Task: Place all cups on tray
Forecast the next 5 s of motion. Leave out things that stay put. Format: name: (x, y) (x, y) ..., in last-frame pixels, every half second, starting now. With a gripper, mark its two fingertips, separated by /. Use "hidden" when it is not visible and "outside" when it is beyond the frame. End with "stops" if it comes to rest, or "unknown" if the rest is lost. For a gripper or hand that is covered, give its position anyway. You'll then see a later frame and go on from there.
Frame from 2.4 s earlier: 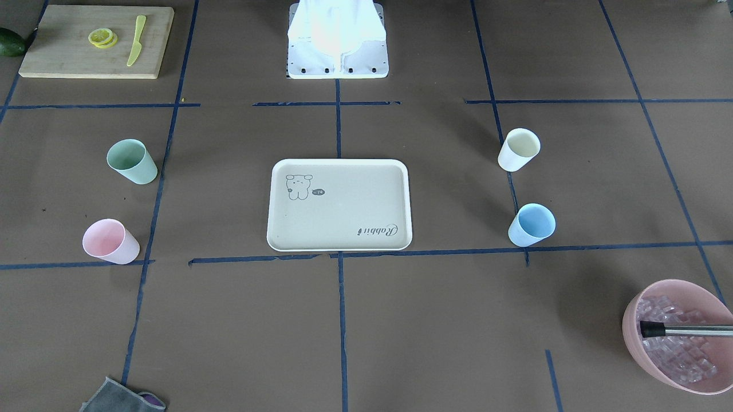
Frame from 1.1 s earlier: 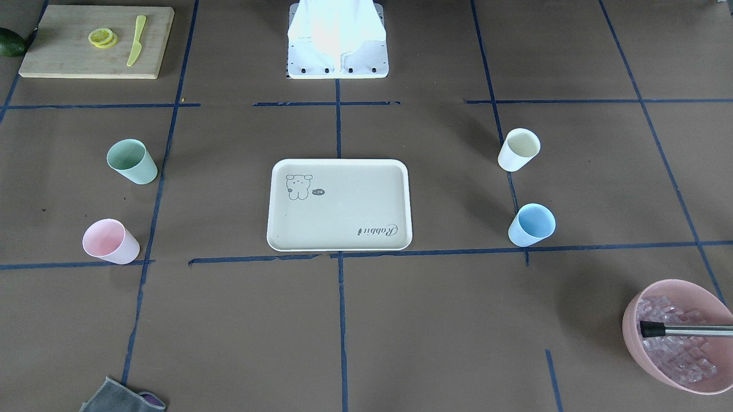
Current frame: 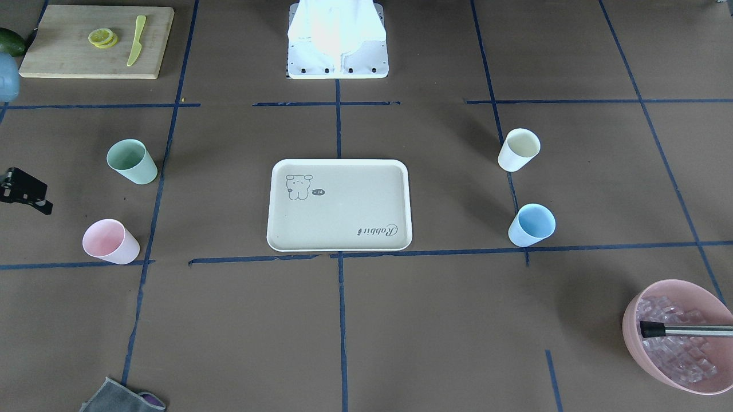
pink cup: (111, 241) (111, 241) (111, 241) (111, 241) (125, 240) (184, 234) (253, 225) (271, 220) (286, 216) stops
robot's left gripper: outside outside outside outside outside outside outside outside outside outside/(698, 140) (641, 143)/(601, 143)
robot's right gripper: (51, 212)/(2, 220) (95, 228)/(50, 237) (104, 232)/(62, 239) (104, 239)/(75, 244) (102, 244)/(98, 244) (167, 236)/(166, 236) (251, 221)/(250, 220) (273, 213)/(271, 212) (275, 217)/(249, 212) (188, 231)/(143, 232) (65, 227)/(15, 239)

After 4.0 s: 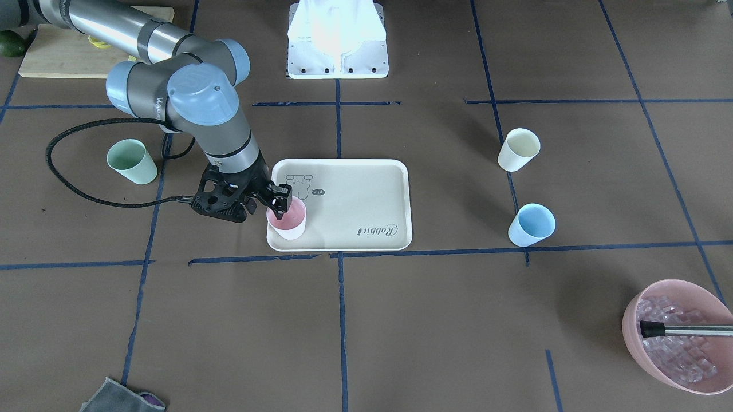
cream cup: (519, 149) (519, 149) (519, 149) (519, 149) (519, 149) (518, 150) (509, 150) (474, 152) (408, 167) (393, 171) (390, 173)
robot's left gripper: outside outside/(705, 138) (649, 144)/(608, 143) (579, 140)/(542, 144) (559, 140)/(523, 146) (541, 149)/(524, 153) (527, 150)/(525, 150) (488, 150)/(486, 150) (417, 161)/(416, 161) (399, 168)/(397, 170) (414, 154)/(385, 167)
robot's right gripper: (277, 216)/(253, 211) (199, 230)/(153, 230) (72, 228)/(22, 240) (38, 218)/outside stops

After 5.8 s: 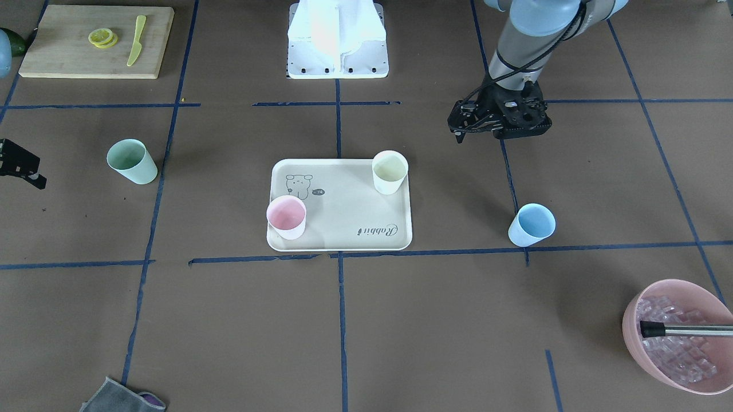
green cup: (132, 161) (132, 161) (132, 161) (134, 161) (138, 161) (150, 160) (196, 160) (233, 164) (271, 167) (289, 168) (289, 167)
robot's left gripper: (498, 137)/(457, 142) (527, 134)/(485, 137) stops
robot's right gripper: (44, 185)/outside (100, 152)/(55, 155) (128, 148)/(88, 148) (129, 151)/(91, 151) (130, 161)/(110, 160) (132, 161)/(130, 161) (188, 160)/(187, 160) (257, 157)/(256, 156) (275, 160)/(273, 159) (282, 164)/(260, 159) (252, 170)/(210, 166)

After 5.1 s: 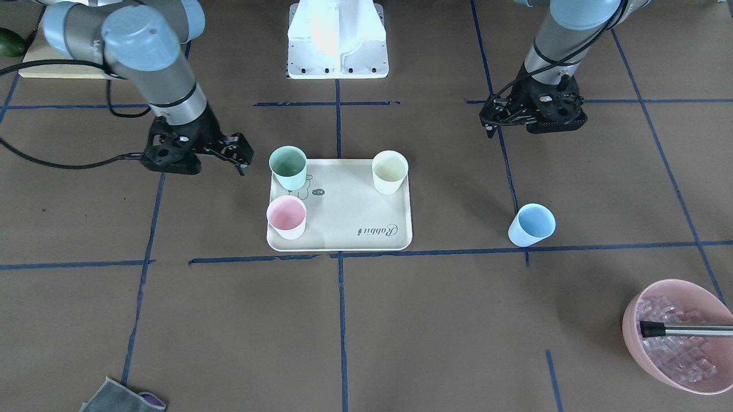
blue cup: (531, 224) (531, 224) (531, 224) (531, 224) (531, 224) (533, 227) (517, 228) (467, 225) (420, 223) (396, 220) (396, 221)
robot's left gripper: (533, 133)/(490, 136) (573, 152)/(529, 159) (582, 183)/(539, 190) (580, 210)/(544, 218) (573, 217)/(540, 227) (563, 223)/(541, 229) (547, 229)/(545, 230) (508, 226)/(507, 227) (434, 219)/(432, 220) (410, 217)/(407, 218) (425, 203)/(401, 214)
robot's right gripper: (238, 172)/(195, 169) (138, 179)/(89, 184) (79, 170)/(29, 180) stops

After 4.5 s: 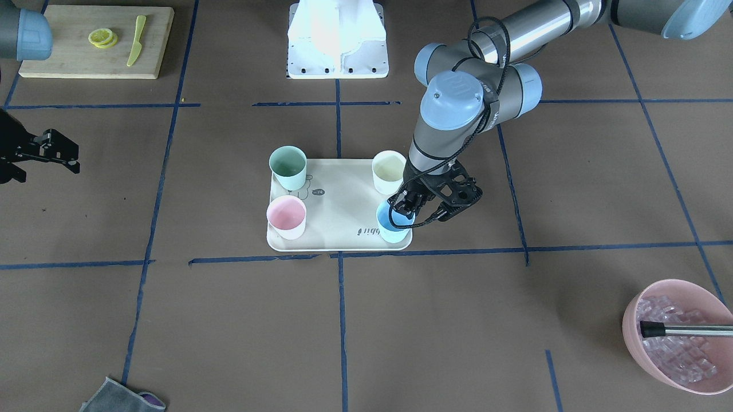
robot's left gripper: (410, 217)/(407, 218) (426, 201)/(401, 213) (510, 163)/(468, 170) (657, 151)/(609, 148) outside/(711, 139) outside outside stops
robot's right gripper: (76, 170)/(26, 178) (76, 169)/(26, 178) (75, 166)/(24, 175) (63, 167)/(12, 176) outside outside outside outside outside stops

